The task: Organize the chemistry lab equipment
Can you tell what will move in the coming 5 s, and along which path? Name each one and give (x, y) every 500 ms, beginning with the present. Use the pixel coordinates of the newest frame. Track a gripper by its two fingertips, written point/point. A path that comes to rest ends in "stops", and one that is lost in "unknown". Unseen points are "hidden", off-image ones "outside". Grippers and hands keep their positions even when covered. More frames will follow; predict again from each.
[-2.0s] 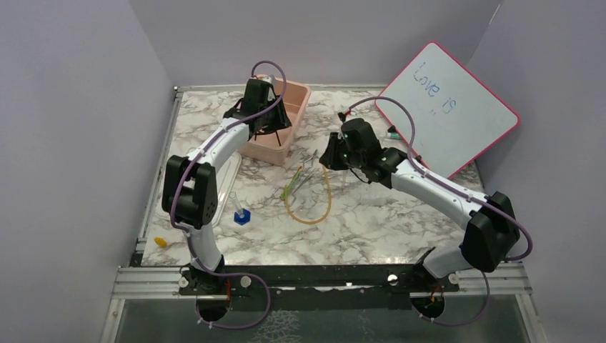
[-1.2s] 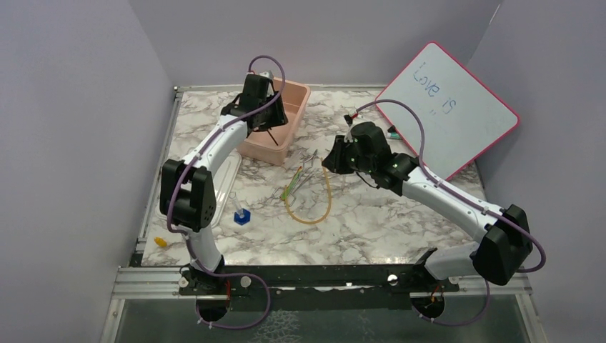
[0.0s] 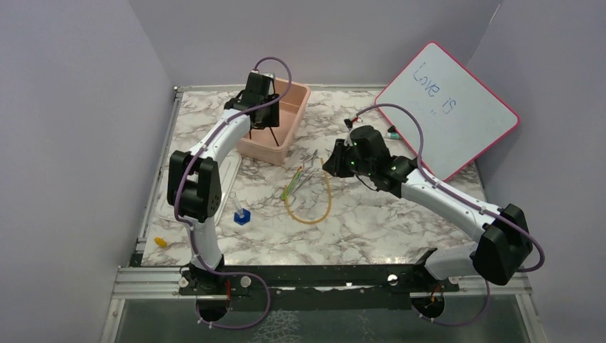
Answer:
black wire tripod stand: (265, 130) (266, 128) (264, 128) (261, 128) (256, 127) stops
graduated cylinder with blue base: (239, 208) (239, 208) (239, 208) (239, 208) (239, 208) (239, 208) (239, 208) (239, 208) (241, 206) (260, 188) (289, 177)
robot's left gripper: (264, 122)/(276, 122) (256, 114)/(270, 114) (250, 124)/(259, 124) (247, 127)/(248, 127) (239, 128)/(240, 128) (231, 108)/(242, 106) (219, 100)/(241, 98) (190, 109)/(217, 105) (188, 121)/(217, 116) (214, 129)/(247, 131) (274, 143)/(294, 155)
robot's right gripper: (323, 167)/(326, 167) (323, 168)/(326, 168) (324, 169)/(327, 169) (324, 169)/(327, 169) (324, 170)/(327, 170) (322, 170)/(328, 170) (267, 206)/(279, 196) (229, 214)/(241, 203) (229, 198)/(234, 194) (263, 167)/(267, 164) (303, 148)/(307, 147)

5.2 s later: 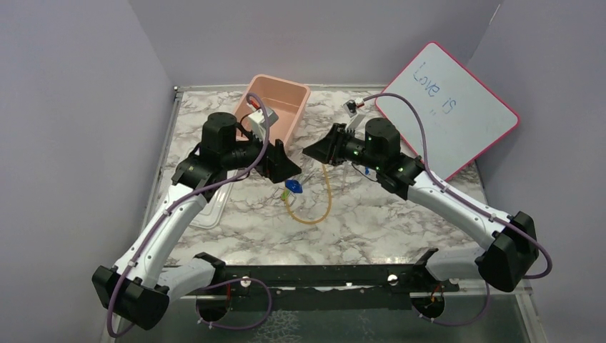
graduated cylinder with blue base: (300, 172) (298, 181) (297, 171) (288, 132) (277, 118) (277, 130) (277, 136) (276, 136) hidden (276, 136) (276, 136)
robot's left gripper: (287, 156)/(301, 169) (303, 169)/(309, 175) (305, 169)/(306, 170) (292, 117)/(293, 118) (282, 110)/(284, 111) (283, 132)/(285, 132) (282, 131)/(287, 132) (276, 107)/(286, 109) (291, 149)/(300, 154) (281, 171)/(286, 175) (281, 172)/(289, 179)
robot's right gripper: (304, 151)/(307, 151) (301, 157)/(304, 157) (306, 151)/(316, 149) (344, 138)/(356, 138) (345, 156)/(358, 156) (344, 158)/(357, 158) (344, 159)/(357, 159) (344, 160)/(356, 160) (341, 166)/(352, 167) (342, 172)/(352, 174) (353, 171)/(363, 172)

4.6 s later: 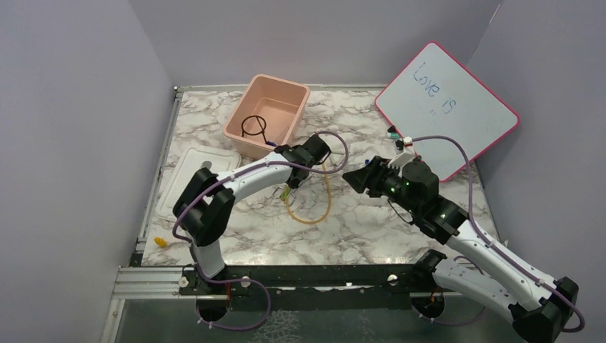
thin wire brush: (301, 180) (301, 180) (301, 180) (295, 169) (279, 141) (270, 122) (274, 126) hidden (279, 133) stops
robot's left gripper: (280, 174)/(287, 179) (282, 168)/(290, 174) (281, 171)/(285, 173) (290, 162)/(291, 163) (284, 122)/(286, 122) (281, 114)/(282, 114) (285, 132)/(287, 133) (282, 126)/(290, 128) (272, 99)/(284, 103) (256, 130)/(274, 134) (254, 133)/(268, 134)
robot's right gripper: (345, 174)/(355, 175) (353, 172)/(363, 173) (353, 173)/(364, 174) (356, 174)/(365, 176) (355, 172)/(364, 175) (346, 172)/(354, 176) (340, 173)/(348, 177) (337, 174)/(346, 177) (319, 173)/(329, 175) (297, 173)/(309, 174) (304, 176)/(313, 177)

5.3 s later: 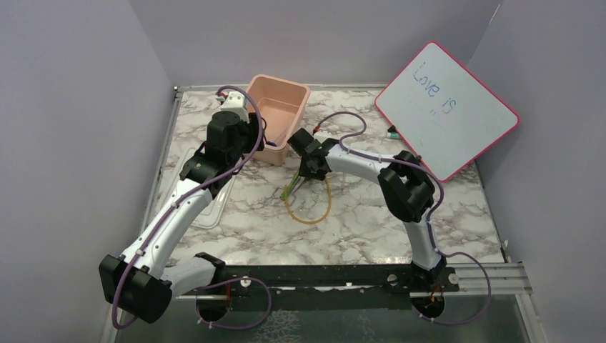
metal tweezers: (302, 183) (303, 181) (298, 160) (285, 141) (278, 132) (278, 130) (276, 124) stops
robot's left gripper: (247, 132)/(262, 132) (245, 132)/(261, 131) (242, 132)/(259, 131) (236, 133)/(254, 131) (230, 138)/(247, 136) (230, 139)/(247, 136) (252, 137)/(267, 137) (301, 161)/(312, 166) (290, 173)/(296, 176) (288, 177)/(294, 181) (288, 181)/(291, 182)
robot's right gripper: (305, 176)/(314, 178) (305, 176)/(306, 176) (300, 149)/(300, 149) (283, 107)/(283, 107) (280, 118)/(281, 118) (279, 116)/(284, 117) (294, 114)/(300, 116) (332, 143)/(339, 145) (340, 148)/(346, 150) stops

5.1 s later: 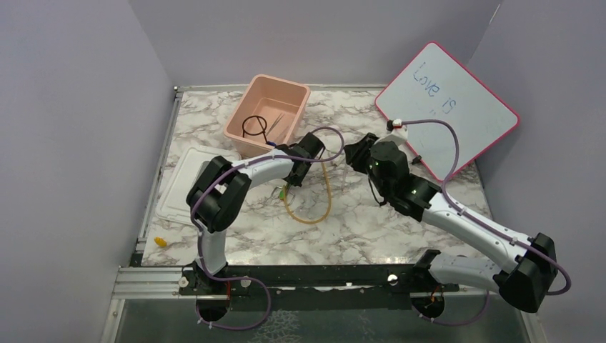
green plastic spatula set: (289, 183) (289, 164) (283, 137) (277, 121) (282, 130) stops
robot's left gripper: (289, 181)/(290, 182) (290, 174)/(290, 174) (290, 125)/(290, 125) (281, 116)/(282, 116) (281, 126)/(287, 127) (278, 109)/(288, 111) (269, 131)/(284, 134) (265, 150)/(281, 155) stops
robot's right gripper: (346, 146)/(352, 149) (350, 144)/(356, 146) (352, 142)/(359, 145) (348, 144)/(354, 146) (348, 144)/(354, 146) (347, 145)/(354, 147) (322, 143)/(332, 145) (310, 143)/(320, 145) (310, 148)/(318, 149) (309, 149)/(313, 150) (315, 150)/(315, 150)

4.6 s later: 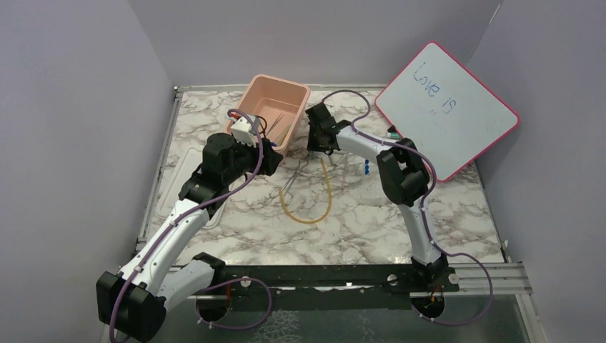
metal crucible tongs: (294, 175) (302, 174) (309, 177) (311, 189) (308, 181) (301, 152) (277, 98) (282, 110) (283, 121) (282, 126) (282, 126)
robot's left gripper: (266, 150)/(283, 155) (269, 152)/(285, 157) (284, 162)/(299, 164) (307, 181)/(317, 182) (317, 180)/(317, 180) (308, 146)/(308, 146) (282, 91)/(282, 91) (287, 103)/(287, 103) (287, 123)/(287, 123) (286, 119)/(290, 119) (282, 99)/(294, 101)
robot's right gripper: (310, 149)/(312, 150) (315, 149)/(316, 149) (320, 135)/(321, 135) (319, 146)/(320, 146) (318, 144)/(323, 145) (340, 134)/(349, 136) (344, 149)/(352, 151) (341, 153)/(349, 156) (340, 155)/(348, 159) stops

